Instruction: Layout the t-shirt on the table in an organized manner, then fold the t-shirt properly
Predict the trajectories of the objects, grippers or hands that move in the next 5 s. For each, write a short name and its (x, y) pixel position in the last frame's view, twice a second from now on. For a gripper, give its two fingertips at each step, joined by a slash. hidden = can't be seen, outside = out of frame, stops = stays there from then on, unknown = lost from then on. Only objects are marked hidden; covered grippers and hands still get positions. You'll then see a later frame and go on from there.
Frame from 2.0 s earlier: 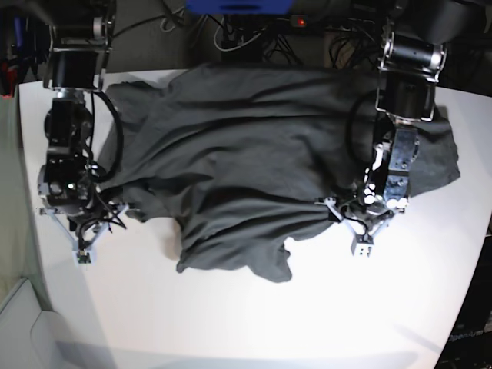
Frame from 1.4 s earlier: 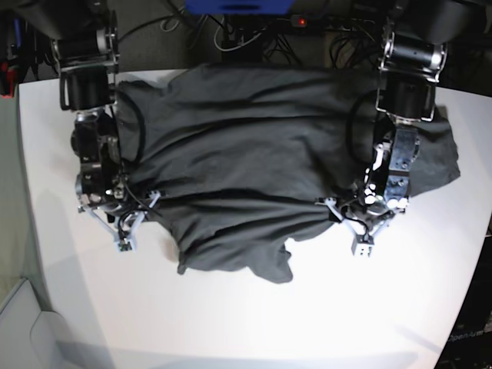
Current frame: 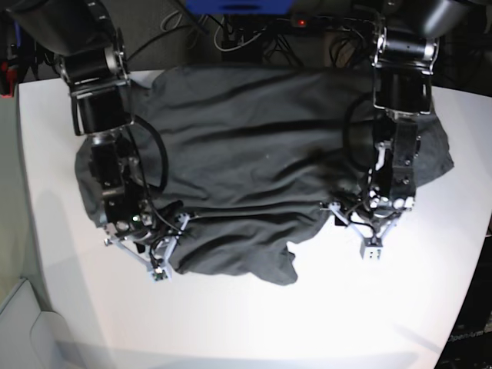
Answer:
dark grey t-shirt: (255, 159) (254, 161) (255, 162) (250, 165) (248, 166) (250, 170) (255, 173) (254, 174) (245, 176) stops
robot's left gripper: (359, 219)/(338, 218) (376, 229)/(354, 229) (381, 221)/(358, 220) (389, 184)/(367, 184) (393, 150)/(371, 150) (387, 193)/(367, 194) (368, 231)/(347, 229) (390, 210)/(370, 207) (389, 205)/(369, 203) (390, 214)/(369, 211) (356, 215)/(334, 211)
robot's right gripper: (167, 237)/(166, 238) (177, 242)/(176, 242) (172, 285)/(171, 286) (243, 256)/(242, 257) (242, 237)/(241, 238) (195, 260)/(193, 261) (149, 245)/(148, 246) (124, 209)/(123, 210) (85, 199)/(84, 199) (102, 255)/(101, 255) (104, 232)/(103, 232)

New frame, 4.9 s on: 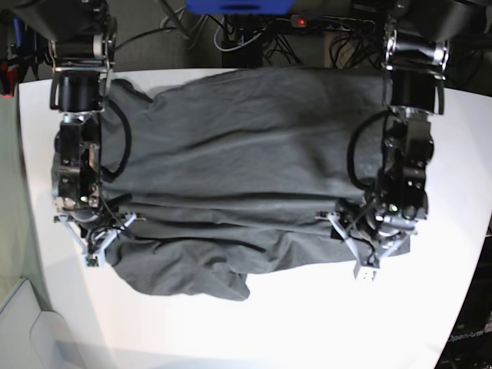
dark grey t-shirt: (241, 177) (253, 183) (265, 190) (272, 194) stops
robot's left gripper: (365, 237)/(343, 232) (358, 194)/(337, 191) (379, 218)/(360, 214) (397, 238)/(377, 233) (410, 204)/(386, 196) (443, 117)/(411, 109) (457, 84)/(430, 88) (446, 89)/(419, 95) (448, 94)/(421, 99) (448, 97)/(421, 103) (451, 106)/(425, 113)
robot's right gripper: (116, 234)/(114, 234) (80, 216)/(79, 216) (74, 200)/(73, 200) (83, 186)/(82, 186) (85, 182)/(82, 182) (87, 174)/(78, 173) (89, 164)/(80, 164) (89, 164)/(79, 164) (88, 164)/(79, 164) (89, 164)/(79, 164) (95, 165)/(86, 165)

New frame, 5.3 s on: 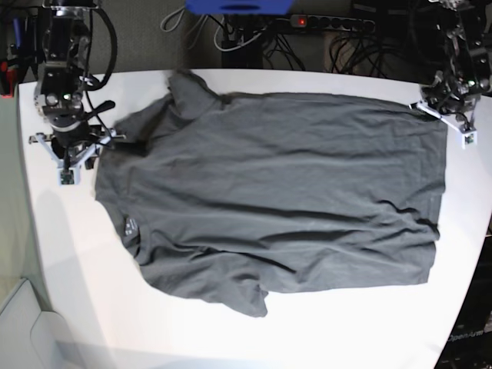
dark grey t-shirt: (273, 194) (273, 194) (274, 193) (274, 193) (274, 193) (274, 194) (277, 201) (268, 221) (211, 200) (203, 194) (202, 193)
robot's left gripper: (442, 111)/(429, 114) (446, 122)/(443, 123) (454, 133)/(450, 134) (455, 138)/(451, 139) (455, 137)/(451, 138) (455, 138)/(451, 139) (482, 163)/(478, 164) outside/(488, 185) outside (472, 191)/(468, 192) (360, 169)/(324, 168)
robot's right gripper: (95, 165)/(85, 165) (129, 163)/(118, 164) (138, 136)/(116, 139) (148, 118)/(125, 121) (154, 120)/(132, 122) (143, 122)/(140, 122) (120, 146)/(118, 146) (82, 175)/(79, 175) (21, 179)/(18, 178) (22, 177)/(20, 176) (30, 176)/(28, 175)

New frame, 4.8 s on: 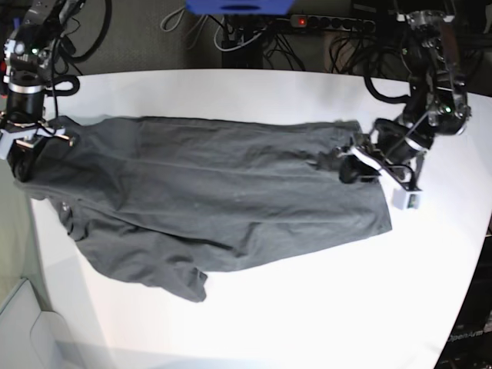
dark grey t-shirt: (201, 193) (202, 193) (203, 193) (203, 193) (202, 192) (200, 191) (197, 192) (202, 207) (208, 235) (215, 241) (234, 218)
robot's left gripper: (360, 180)/(347, 180) (365, 156)/(321, 156) (337, 141)/(294, 139) (336, 147)/(295, 146) (319, 145)/(316, 145) (336, 162)/(333, 162) (348, 161)/(346, 161) (403, 191)/(401, 191) (417, 238)/(415, 238) (455, 234)/(454, 234) (485, 207)/(484, 207)
robot's right gripper: (27, 177)/(24, 177) (32, 176)/(30, 175) (37, 177)/(35, 176) (37, 177)/(35, 176) (37, 177)/(35, 176) (37, 178)/(35, 177) (30, 185)/(28, 184) (8, 217)/(6, 216) (6, 285)/(3, 284) outside outside

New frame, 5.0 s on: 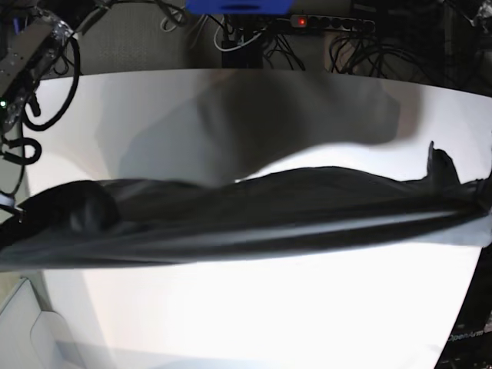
dark grey t-shirt: (234, 218) (232, 212) (242, 212) (256, 215) (259, 217) (258, 218) (258, 218) (258, 218) (258, 218) (257, 217) (253, 208)
robot's left gripper: (485, 207)/(484, 207) (465, 227)/(464, 228) (427, 254)/(425, 255) (422, 253)/(420, 255) (416, 263)/(405, 272) (428, 229)/(401, 249) (432, 168)/(402, 183) (428, 176)/(394, 187) (419, 188)/(418, 188) (412, 183)/(412, 183) (408, 176)/(408, 176)
robot's right gripper: outside outside (51, 295)/(49, 294) (94, 286)/(92, 286) (112, 294)/(103, 293) (118, 277)/(90, 277) (137, 202)/(108, 206) (144, 206)/(115, 209) (140, 211)/(120, 213) (134, 185)/(128, 185) (128, 167)/(123, 168)

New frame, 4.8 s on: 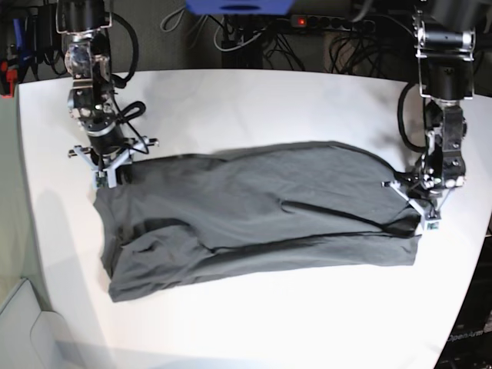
dark grey t-shirt: (256, 215) (248, 198) (246, 177) stops
robot's left gripper: (407, 183)/(407, 183) (411, 141)/(411, 141) (428, 107)/(428, 107) (458, 128)/(458, 128) (420, 183)/(390, 177) (408, 217)/(377, 216) (420, 215)/(392, 221) (407, 223)/(379, 230) (392, 238)/(389, 239) (395, 255)/(392, 256) (395, 260)/(392, 260)
robot's right gripper: (133, 176)/(127, 176) (123, 150)/(119, 151) (122, 116)/(119, 117) (98, 140)/(94, 141) (110, 160)/(99, 162) (108, 157)/(97, 158) (108, 151)/(98, 152) (108, 155)/(98, 156) stops

